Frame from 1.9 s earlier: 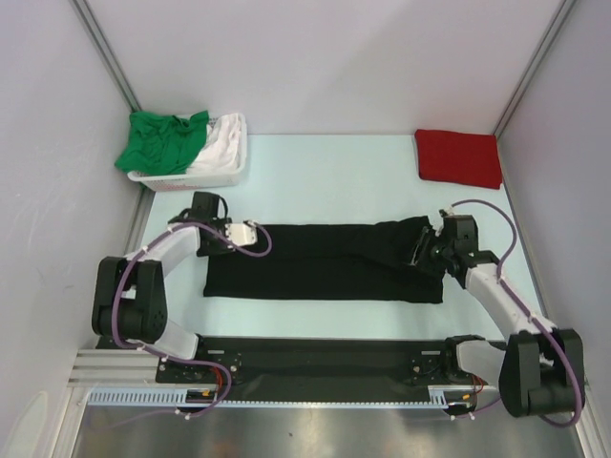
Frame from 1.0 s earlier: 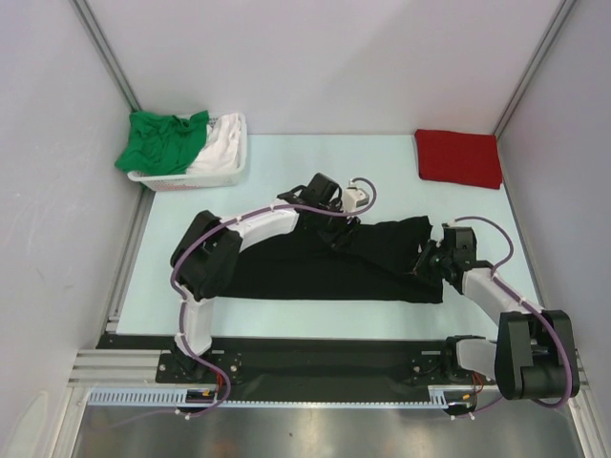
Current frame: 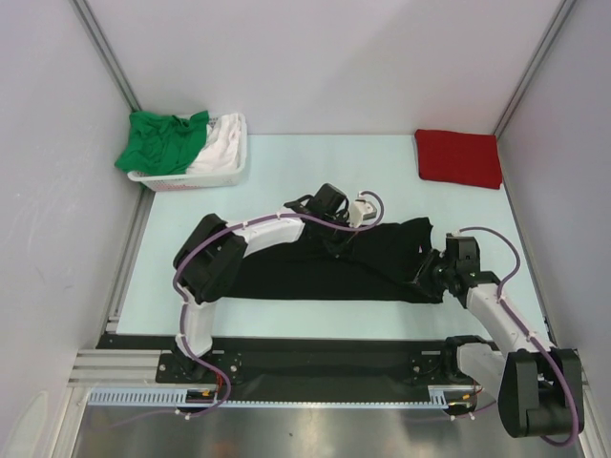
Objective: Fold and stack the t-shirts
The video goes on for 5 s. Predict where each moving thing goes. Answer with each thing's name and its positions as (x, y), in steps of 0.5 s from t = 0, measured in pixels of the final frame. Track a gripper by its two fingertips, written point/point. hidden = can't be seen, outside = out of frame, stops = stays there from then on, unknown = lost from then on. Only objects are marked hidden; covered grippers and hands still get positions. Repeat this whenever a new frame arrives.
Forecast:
black t-shirt: (326, 261) (326, 261) (326, 261) (326, 261) (326, 261) (324, 261) (321, 260) (321, 260) (320, 260) (313, 258) (316, 248)
robot's left gripper: (352, 255)/(352, 255) (340, 239)/(352, 259) (255, 211)/(276, 225) (212, 220)/(236, 229) (197, 221)/(222, 228) (221, 225)/(221, 225) (216, 225)/(216, 225) (201, 224)/(215, 227) (211, 231)/(216, 233) (220, 257)/(220, 257) (255, 297)/(255, 297)
robot's right gripper: (406, 280)/(410, 284) (419, 253)/(428, 261) (420, 237)/(422, 239) (429, 244)/(429, 244) (417, 237)/(425, 243) (421, 240)/(421, 240) (421, 239)/(430, 246) (434, 256)/(446, 268) (428, 285)/(433, 291) (421, 247)/(421, 247) (388, 180)/(388, 180)

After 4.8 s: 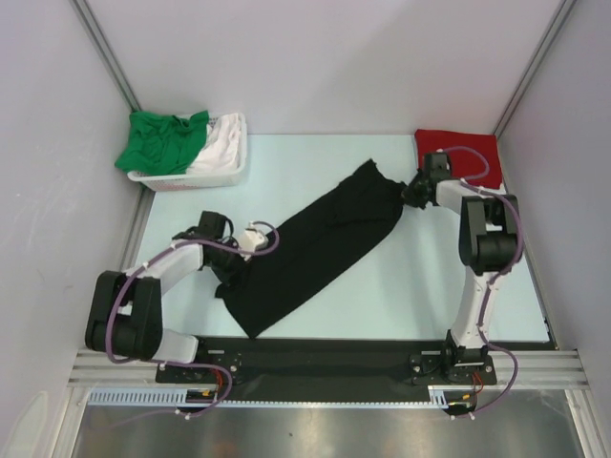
black t-shirt: (311, 248) (325, 247) (331, 248) (330, 248) (331, 245) (333, 241) (334, 239) (334, 239) (334, 239) (333, 224) (333, 207)
robot's left gripper: (240, 280)/(240, 280) (285, 312)/(285, 314) (300, 310)/(298, 336) (263, 285)/(270, 315) (252, 273)/(264, 301) (263, 265)/(273, 292) (292, 283)/(287, 314) (297, 314)/(283, 339) (297, 322)/(295, 327) (296, 297)/(296, 297) (301, 233)/(301, 233)
robot's right gripper: (401, 201)/(401, 201) (368, 162)/(368, 162) (353, 152)/(368, 159) (371, 148)/(384, 153) (367, 161)/(367, 161) (366, 145)/(376, 156) (384, 189)/(401, 199) (375, 308)/(393, 314) (371, 326)/(375, 327) (370, 295)/(370, 295) (367, 226)/(367, 226)

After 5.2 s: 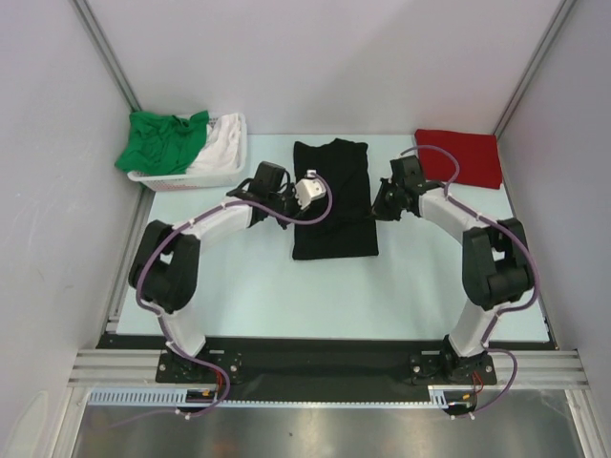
black t-shirt: (333, 200) (333, 199) (333, 198) (333, 198) (333, 198) (333, 198) (333, 198) (336, 200) (343, 210) (345, 229) (345, 235)
robot's left gripper: (302, 218)/(302, 218) (296, 202)/(302, 210) (275, 165)/(289, 176) (292, 195)/(306, 207) (300, 194)/(300, 194) (286, 182)/(298, 190) (304, 226)/(313, 241) (304, 245)/(308, 261) (305, 258)/(305, 258) (294, 274)/(294, 274) (293, 275)/(293, 275)
robot's right gripper: (369, 216)/(369, 216) (361, 202)/(371, 207) (373, 183)/(386, 188) (358, 199)/(372, 200) (366, 191)/(366, 191) (370, 188)/(387, 194) (373, 239)/(389, 245) (374, 248)/(374, 248) (379, 270)/(379, 270) (372, 285)/(395, 284) (358, 317)/(364, 287)

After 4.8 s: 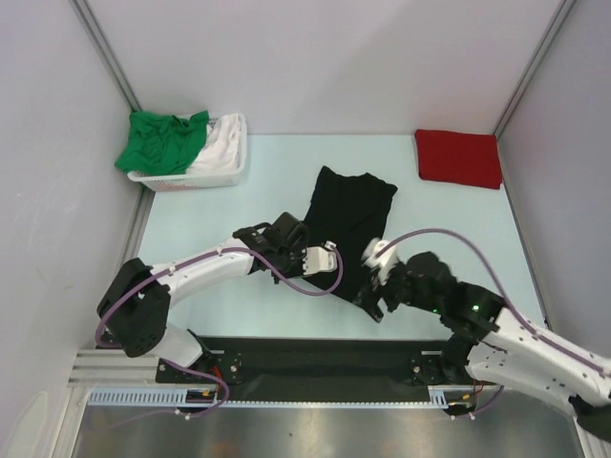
black t-shirt: (346, 235) (345, 235) (344, 235) (341, 241) (337, 239) (339, 230) (341, 224) stops
robot's left gripper: (293, 274)/(293, 274) (293, 276)/(293, 276) (292, 278)/(292, 278) (289, 284)/(289, 284) (287, 267)/(287, 267) (312, 199)/(312, 199) (313, 188)/(313, 188) (315, 188)/(315, 188) (312, 179)/(319, 188) (296, 164)/(309, 176) (319, 201)/(324, 206)
robot's right gripper: (354, 301)/(370, 275) (357, 316)/(363, 287) (358, 310)/(361, 291) (360, 302)/(360, 302) (367, 278)/(367, 278) (387, 225)/(387, 225) (386, 207)/(386, 207) (386, 202)/(386, 202) (386, 203)/(394, 200) (392, 190)/(407, 191) (368, 238)/(368, 238)

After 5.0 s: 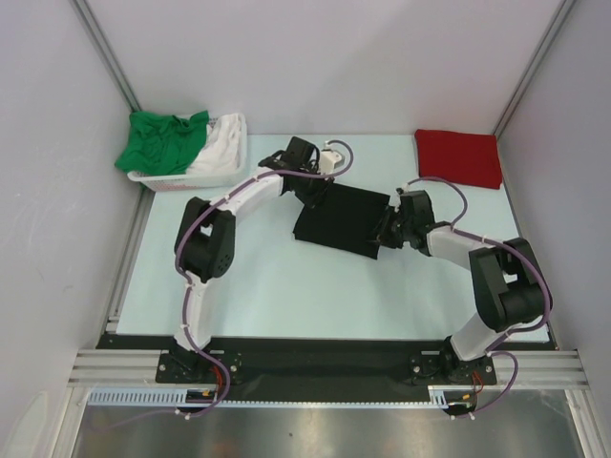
robot's left gripper: (319, 202)/(324, 206) (304, 199)/(314, 206) (310, 224)/(319, 232) (309, 236)/(317, 243) (308, 188)/(321, 196) (312, 178)/(326, 183) (318, 181)/(320, 182) (320, 178)/(320, 178) (308, 174)/(324, 179) (282, 156)/(306, 166) (270, 169)/(294, 180)
robot's right gripper: (369, 238)/(370, 239) (390, 230)/(392, 231) (362, 199)/(363, 199) (374, 192)/(374, 193) (388, 181)/(399, 190) (372, 245)/(386, 254) (374, 254)/(376, 255) (377, 258)/(377, 258) (378, 251)/(391, 261) (382, 217)/(394, 228) (380, 216)/(380, 216)

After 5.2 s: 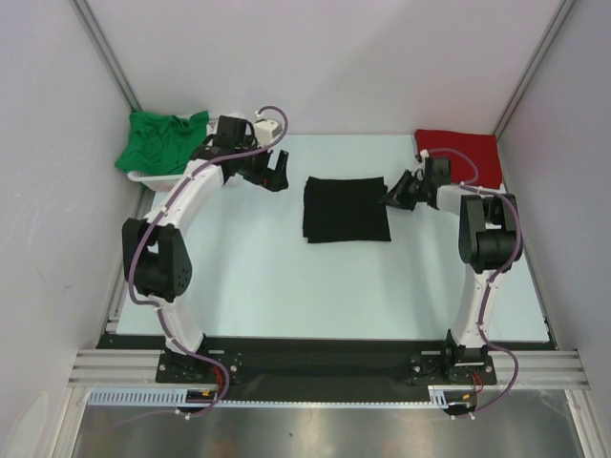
black t-shirt: (347, 210) (392, 172) (423, 154) (438, 147) (449, 142) (454, 148) (464, 148) (466, 148) (472, 152) stops
folded red t-shirt: (458, 158) (458, 158) (458, 158) (458, 158) (458, 158) (460, 158) (466, 158) stops
robot's left gripper: (263, 174)/(287, 185) (244, 186)/(268, 200) (237, 187)/(262, 201) (236, 187)/(261, 201) (234, 187)/(260, 202) (233, 190)/(258, 205) (232, 194)/(257, 208) (232, 195)/(257, 210) (234, 197)/(259, 212) (234, 196)/(258, 211) (230, 197)/(254, 213)
robot's right gripper: (382, 202)/(382, 202) (420, 155)/(420, 155) (452, 136)/(452, 136) (467, 127)/(467, 127) (480, 123)/(480, 123) (488, 136)/(488, 136) (502, 138)/(502, 138) (505, 135)/(505, 135) (498, 141)/(527, 138) (475, 138)/(505, 135) (442, 155)/(470, 149)

